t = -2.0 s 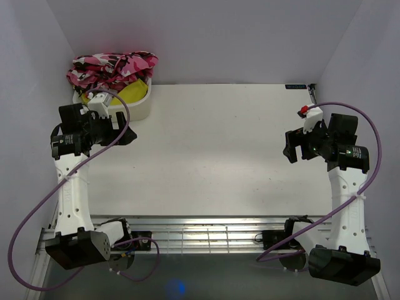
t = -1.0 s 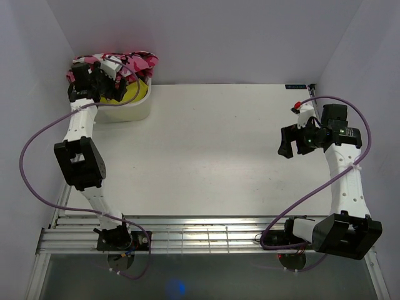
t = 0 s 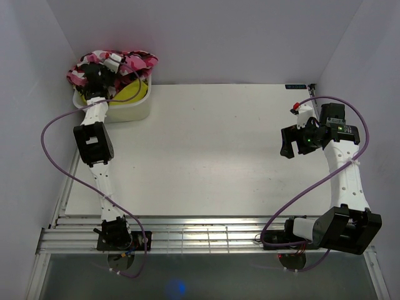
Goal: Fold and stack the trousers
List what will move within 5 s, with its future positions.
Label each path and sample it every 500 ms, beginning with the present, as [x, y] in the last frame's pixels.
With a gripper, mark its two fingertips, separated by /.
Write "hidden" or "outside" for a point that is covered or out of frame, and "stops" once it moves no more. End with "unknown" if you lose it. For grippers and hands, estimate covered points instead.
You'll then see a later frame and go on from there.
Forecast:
pink camouflage trousers: [111, 69] [111, 58] [119, 30] [214, 85] [230, 149] [236, 149] [236, 149] [236, 149] [233, 131] [237, 148] [236, 154]
robot's left gripper: [111, 70]/[111, 71] [99, 48]/[100, 49] outside [205, 48]/[206, 50] [205, 116]/[216, 127] [181, 115]/[191, 123] [200, 133]/[210, 142] [205, 136]/[205, 136] [152, 116]/[152, 116] [136, 173]/[136, 173] [132, 172]/[132, 172]
robot's right gripper: [281, 153]/[299, 146] [282, 152]/[300, 146] [283, 150]/[301, 143] [294, 147]/[313, 143] [299, 157]/[315, 154] [269, 151]/[280, 147] [265, 162]/[279, 155] [278, 154]/[278, 154] [316, 148]/[317, 147] [301, 150]/[320, 145] [251, 115]/[265, 108]

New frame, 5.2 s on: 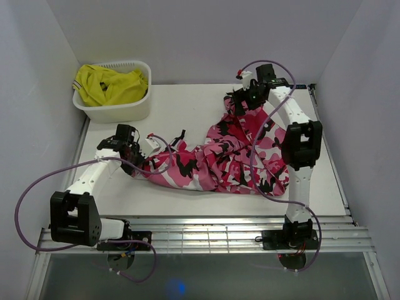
pink camouflage trousers: [235, 154] [221, 157] [211, 161] [212, 163] [212, 163] [214, 159] [216, 162] [216, 164] [212, 163] [212, 161] [213, 158]
robot's left gripper: [133, 170]/[133, 170] [125, 164]/[125, 164] [104, 160]/[104, 160] [104, 160]/[104, 160] [108, 156]/[108, 156] [107, 151]/[107, 151] [100, 166]/[100, 166] [103, 148]/[103, 148] [114, 154]/[114, 154] [119, 158]/[119, 158] [79, 125]/[79, 125]
robot's right gripper: [235, 115]/[249, 107] [259, 113]/[259, 113] [322, 143]/[324, 142] [288, 114]/[305, 104] [249, 125]/[262, 116] [286, 128]/[286, 128] [325, 133]/[325, 133] [325, 123]/[325, 123] [311, 175]/[311, 175] [316, 164]/[316, 164] [350, 130]/[350, 130]

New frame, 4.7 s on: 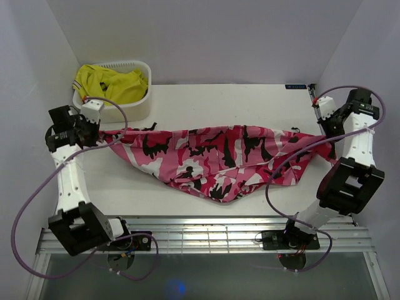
pink camouflage trousers: [214, 157] [212, 160] [203, 162] [202, 152] stops
robot's left gripper: [97, 137]/[97, 137] [73, 132]/[73, 132] [84, 131]/[84, 131] [88, 113]/[107, 114] [96, 157]/[111, 170] [105, 173]/[116, 187] [89, 167]/[103, 179] [91, 166]/[104, 179] [93, 165]/[105, 176] [91, 162]/[104, 172] [90, 161]/[104, 171]
robot's right gripper: [329, 141]/[329, 141] [373, 136]/[373, 136] [340, 130]/[340, 130] [313, 112]/[330, 104] [309, 165]/[323, 152] [293, 199]/[302, 184] [304, 177]/[304, 177] [303, 179]/[314, 162] [296, 195]/[304, 180] [299, 182]/[299, 182] [290, 181]/[300, 168]

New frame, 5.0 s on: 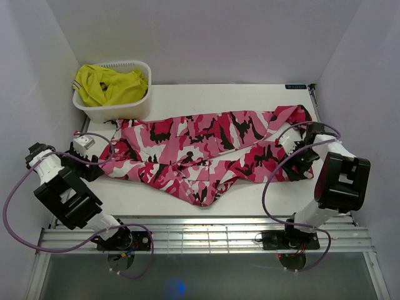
pink camouflage trousers: [202, 152] [202, 153] [205, 155] [207, 146] [209, 139] [208, 138] [207, 138] [205, 142] [195, 169] [188, 176] [187, 177]
robot's left gripper: [91, 162]/[104, 171] [89, 165]/[103, 175] [102, 166]/[112, 177] [97, 161]/[97, 161] [120, 129]/[121, 130] [112, 131]/[122, 133] [114, 130]/[114, 130] [97, 127]/[97, 127] [81, 181]/[93, 185] [83, 156]/[97, 157] [110, 167]/[116, 166]
robot's right gripper: [291, 180]/[300, 167] [296, 177]/[296, 177] [307, 176]/[307, 176] [321, 172]/[321, 172] [313, 142]/[313, 142] [308, 149]/[308, 149] [309, 147]/[309, 147] [318, 142]/[318, 142] [323, 193]/[332, 183] [302, 139]/[310, 131] [278, 134]/[289, 123]

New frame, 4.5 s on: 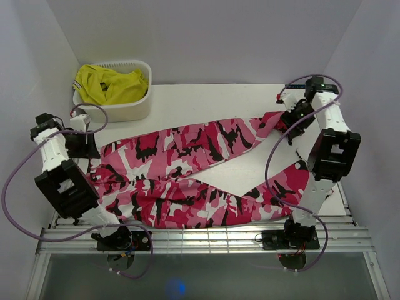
robot's left gripper: [90, 156]/[100, 156] [109, 167]/[115, 166] [104, 161]/[108, 160] [102, 158]/[102, 158] [96, 154]/[96, 154] [92, 155]/[93, 155] [93, 155]/[94, 155] [93, 155]/[94, 155] [95, 155]/[95, 155] [97, 155]/[97, 155] [95, 152]/[99, 152]
robot's right gripper: [292, 138]/[300, 130] [281, 131]/[293, 119] [288, 127]/[296, 118] [301, 133]/[303, 130] [332, 130]/[344, 111] [279, 140]/[287, 129] [263, 144]/[265, 129] [267, 143]/[267, 143] [300, 117]/[300, 117] [312, 174]/[312, 161] [320, 116]/[328, 106]

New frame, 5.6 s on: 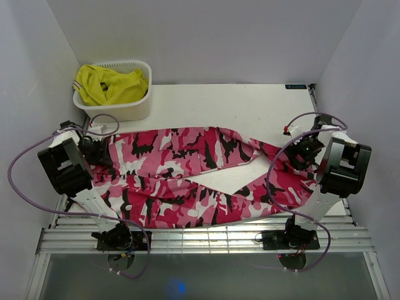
pink camouflage trousers: [186, 180] [188, 170] [190, 163] [190, 162] [189, 159] [189, 155] stops
robot's left gripper: [105, 164]/[113, 164] [107, 164]/[107, 164] [107, 164]/[107, 164] [107, 164]/[107, 164] [106, 160]/[106, 160] [99, 151]/[113, 150] [90, 160]/[105, 158] [95, 167]/[108, 165] [95, 165]/[107, 163] [92, 162]/[105, 161] [94, 166]/[107, 165]
robot's right gripper: [293, 169]/[305, 158] [305, 150]/[305, 149] [303, 136]/[314, 126] [295, 133]/[305, 125] [298, 120]/[298, 119] [297, 119]/[313, 109] [309, 140]/[325, 137] [301, 154]/[311, 145] [304, 158]/[308, 143] [296, 153]/[296, 152] [299, 162]/[299, 147]

